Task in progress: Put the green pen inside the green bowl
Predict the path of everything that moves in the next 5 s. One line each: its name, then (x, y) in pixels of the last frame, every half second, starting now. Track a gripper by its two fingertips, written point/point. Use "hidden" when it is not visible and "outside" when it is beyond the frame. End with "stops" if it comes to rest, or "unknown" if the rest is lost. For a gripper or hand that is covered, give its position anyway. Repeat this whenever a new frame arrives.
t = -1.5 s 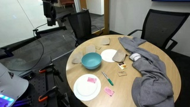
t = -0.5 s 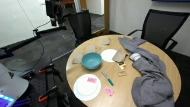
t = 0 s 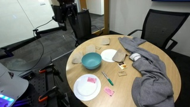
gripper: (66, 31)/(75, 25) (78, 40)/(88, 34) (85, 49)/(96, 43) (89, 57)/(101, 52) (88, 63)/(101, 60) (91, 69)/(104, 65) (97, 72)/(108, 68) (101, 75)/(112, 70) (103, 77)/(113, 71) (104, 78)/(114, 72) (106, 79)/(115, 73)

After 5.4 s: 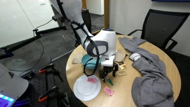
green pen: (107, 78) (109, 77) (110, 74) (110, 65) (98, 50) (87, 44) (80, 45) (78, 49) (83, 51) (88, 57) (91, 62)
gripper: (105, 81)/(113, 76) (110, 79)/(114, 77) (111, 76)/(113, 75) (111, 67)/(112, 66) (101, 51)/(103, 49) (88, 45)/(89, 43) (82, 47)/(83, 46) (80, 51)/(81, 50) (84, 53)/(86, 52) (88, 57)/(89, 57) (88, 60)/(92, 57)

